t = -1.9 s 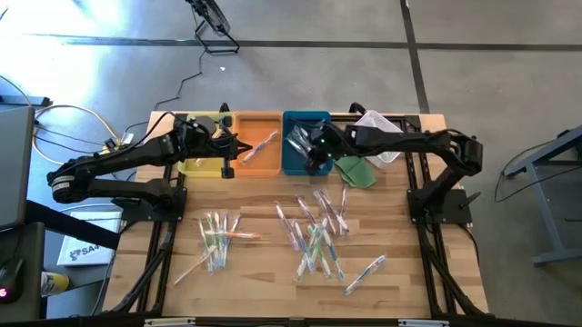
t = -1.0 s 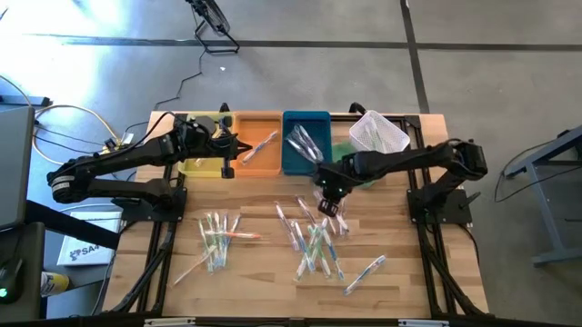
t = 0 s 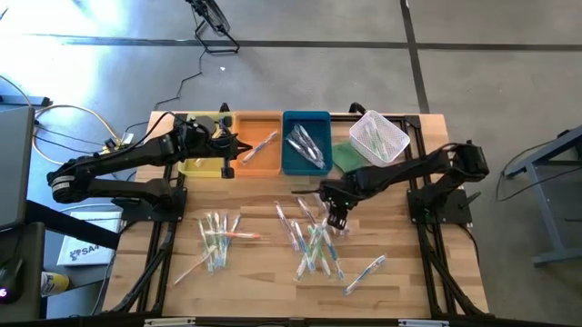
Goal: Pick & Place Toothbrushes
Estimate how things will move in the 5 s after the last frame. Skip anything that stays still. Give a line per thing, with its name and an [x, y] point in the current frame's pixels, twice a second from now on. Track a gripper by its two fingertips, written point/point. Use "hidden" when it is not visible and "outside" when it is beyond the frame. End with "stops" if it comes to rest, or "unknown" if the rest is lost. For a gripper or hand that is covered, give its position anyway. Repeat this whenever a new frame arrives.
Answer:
wrapped purple toothbrush: [333, 210] [333, 210] [333, 210] [334, 209] [335, 207] [335, 203] [329, 188] [327, 178] [323, 175] [318, 169] [311, 156]
robot's right gripper: [333, 213]/[336, 206] [333, 218]/[336, 210] [335, 219]/[338, 211] [336, 215]/[337, 212] [336, 215]/[336, 214] [335, 207]/[335, 207] [333, 193]/[333, 193] [334, 183]/[334, 183] [326, 178]/[326, 178] [325, 175]/[325, 175] [319, 161]/[319, 161]

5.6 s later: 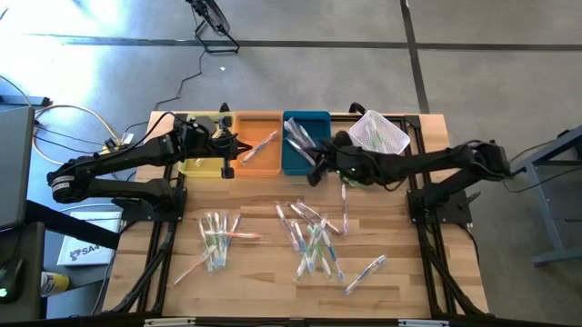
robot's right gripper: [305, 149]/[306, 149] [302, 140]/[302, 139] [303, 131]/[303, 131] [304, 135]/[304, 135] [305, 139]/[305, 138] [307, 143]/[307, 142] [309, 146]/[309, 146] [310, 149]/[310, 149] [311, 147]/[311, 147] [304, 147]/[309, 144] [302, 143]/[304, 141]

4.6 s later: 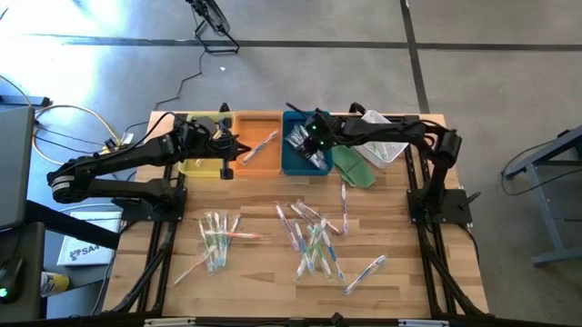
robot's right gripper: [304, 146]/[308, 143] [301, 145]/[302, 144] [299, 152]/[299, 151] [298, 158]/[299, 158] [312, 159]/[312, 159] [325, 165]/[325, 165] [328, 178]/[328, 178] [327, 180]/[328, 180] [327, 182]/[327, 182] [319, 192]/[319, 191] [331, 229]/[331, 229]

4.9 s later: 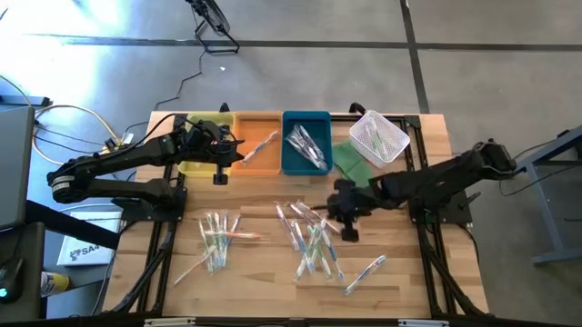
wrapped blue toothbrush: [365, 274] [365, 274] [365, 274] [365, 274] [365, 274] [365, 275] [365, 276] [362, 275] [359, 274] [356, 273] [328, 242]
robot's left gripper: [244, 157]/[244, 157] [244, 157]/[244, 157] [244, 157]/[244, 157] [244, 157]/[244, 157] [244, 157]/[244, 157] [244, 157]/[244, 157] [244, 157]/[244, 157] [243, 157]/[243, 157] [243, 157]/[243, 157] [245, 155]/[245, 156] [254, 146]/[254, 146]
robot's right gripper: [327, 219]/[327, 219] [350, 253]/[350, 250] [372, 262]/[371, 252] [374, 265]/[374, 256] [376, 268]/[375, 255] [376, 270]/[375, 255] [376, 272]/[375, 257] [376, 267]/[375, 264] [377, 267]/[377, 267] [368, 272]/[368, 272] [335, 239]/[335, 239]

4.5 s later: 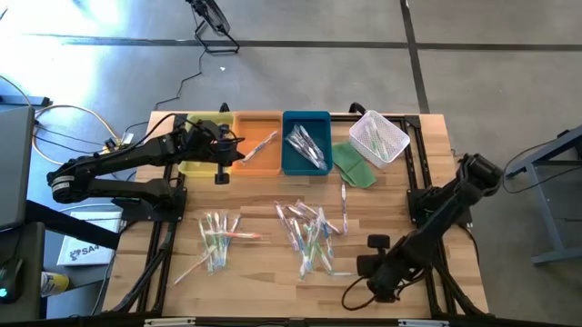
wrapped blue toothbrush: [356, 273] [328, 242] [300, 211] [290, 172] [287, 154] [288, 148] [288, 148] [288, 148] [288, 148] [282, 143] [274, 137]
robot's left gripper: [245, 155]/[245, 156] [254, 146]/[254, 146] [258, 145]/[258, 145] [261, 139]/[261, 139] [267, 134]/[268, 138] [274, 141]/[273, 154] [279, 138]/[278, 151] [280, 139]/[279, 152] [280, 142]/[279, 149] stops
robot's right gripper: [368, 272]/[368, 272] [335, 239]/[335, 239] [302, 211]/[302, 210] [290, 170]/[290, 170] [291, 148]/[291, 148] [289, 148]/[290, 148] [290, 149]/[290, 149] [289, 149]/[289, 148] [289, 149]/[289, 149] [289, 150]/[289, 150] [287, 158]/[289, 148]

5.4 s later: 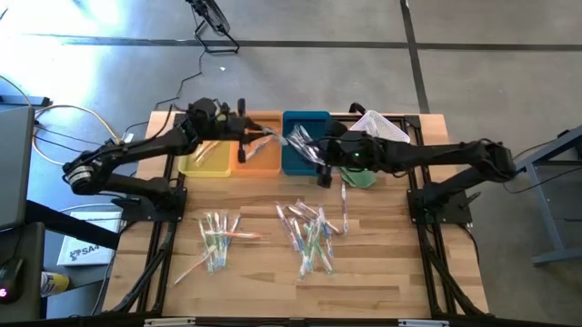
wrapped blue toothbrush: [268, 132] [265, 139] [262, 145] [260, 150] stops
robot's left gripper: [271, 129]/[271, 131] [260, 128]/[260, 129] [265, 141]/[265, 142] [263, 134]/[264, 140] [265, 126]/[267, 134] [269, 125]/[270, 134] [273, 132]/[273, 142] [265, 139]/[265, 150] [257, 155]/[257, 156] [246, 162]/[246, 163] [236, 165]/[236, 166]
robot's right gripper: [302, 159]/[306, 145] [309, 162]/[312, 151] stops

